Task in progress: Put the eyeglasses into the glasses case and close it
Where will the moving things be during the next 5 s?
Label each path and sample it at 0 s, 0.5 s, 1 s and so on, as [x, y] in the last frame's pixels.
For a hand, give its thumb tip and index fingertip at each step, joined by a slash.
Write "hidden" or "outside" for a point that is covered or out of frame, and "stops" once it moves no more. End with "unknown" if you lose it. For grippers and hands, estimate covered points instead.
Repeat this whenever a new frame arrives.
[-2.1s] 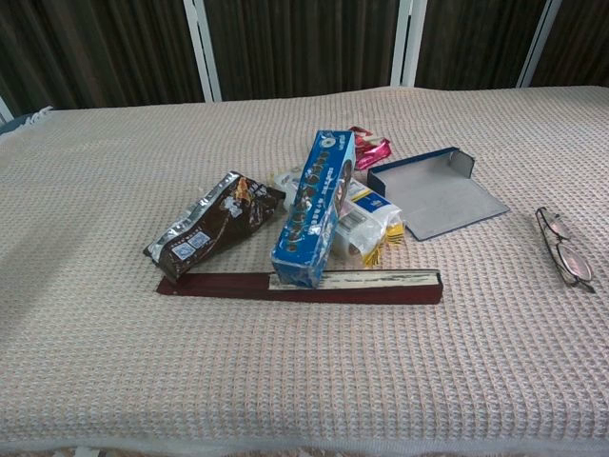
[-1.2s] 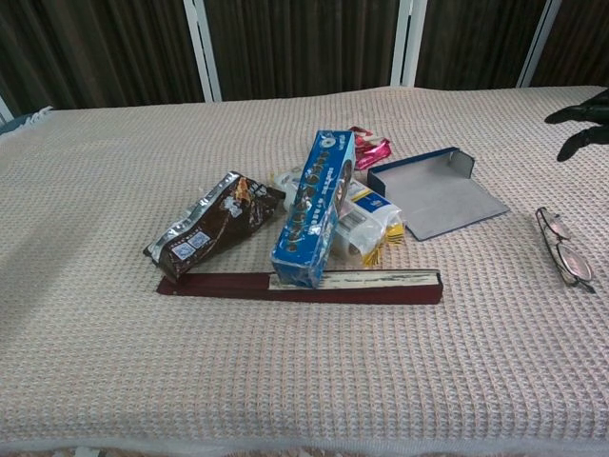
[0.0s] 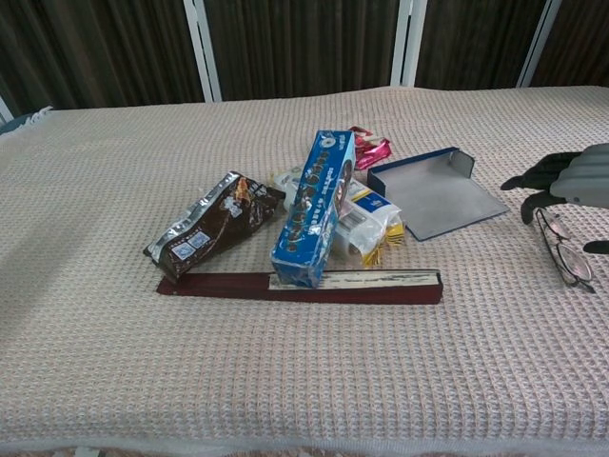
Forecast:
wire-frame eyeglasses: [565, 249] [585, 254] [589, 255] [589, 255] [589, 255] [587, 256] [556, 207] [496, 162] [452, 158] [431, 166] [422, 178]
five-fingered robot hand: [585, 248]/[527, 223] [605, 249]/[582, 232] [606, 247]/[584, 229] [598, 252]/[579, 240] [592, 251]/[581, 243] [589, 251]/[584, 245] [557, 203]/[555, 197] [497, 158]/[495, 153] [452, 153]/[452, 148] [431, 161]/[430, 156] [420, 164]/[413, 155]

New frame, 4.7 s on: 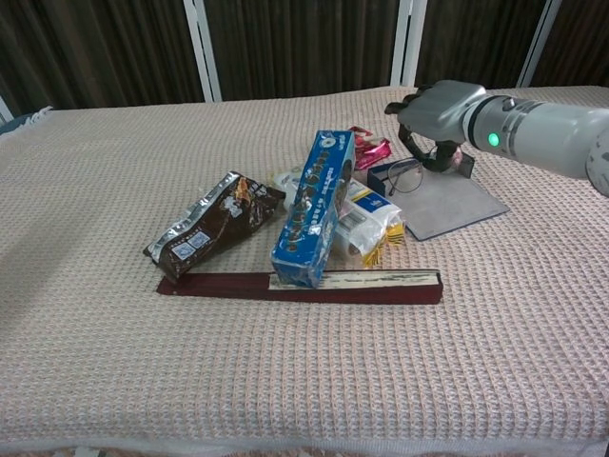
wire-frame eyeglasses: [425, 169] [422, 181] [422, 181] [422, 181] [421, 181] [416, 179] [407, 175] [399, 173] stops
dark blue glasses case: [436, 192] [436, 192] [436, 192] [436, 192] [435, 192] [429, 190] [417, 180] [408, 174] [406, 174] [408, 174] [425, 180]
five-fingered robot hand: [424, 164]/[422, 159] [429, 169]/[417, 157] [478, 197]/[454, 173] [499, 219]/[470, 191] [481, 227]/[458, 204] [470, 221]/[454, 206] [452, 198]/[446, 191] [439, 184]/[435, 179] [431, 180]/[427, 175] [429, 177]/[425, 172] [450, 180]/[446, 173]

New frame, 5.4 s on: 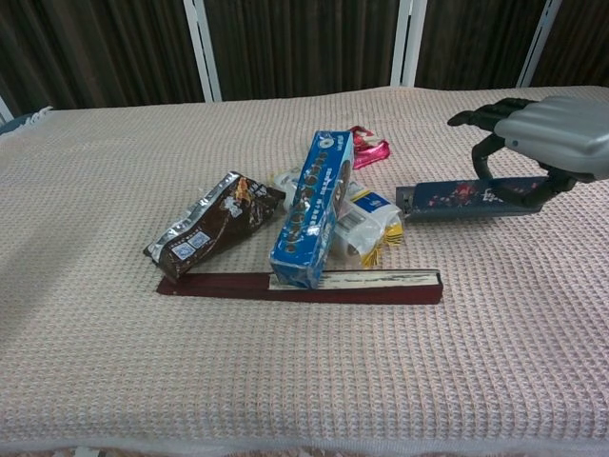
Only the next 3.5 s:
dark blue glasses case: [470, 199] [463, 205] [451, 199] [445, 196] [438, 194] stops
five-fingered robot hand: [494, 190]/[488, 181] [479, 188]/[473, 179] [462, 178]/[458, 171] [451, 171]/[446, 165] [437, 165]/[428, 157] [430, 162]/[408, 135] [545, 166]/[515, 77] outside

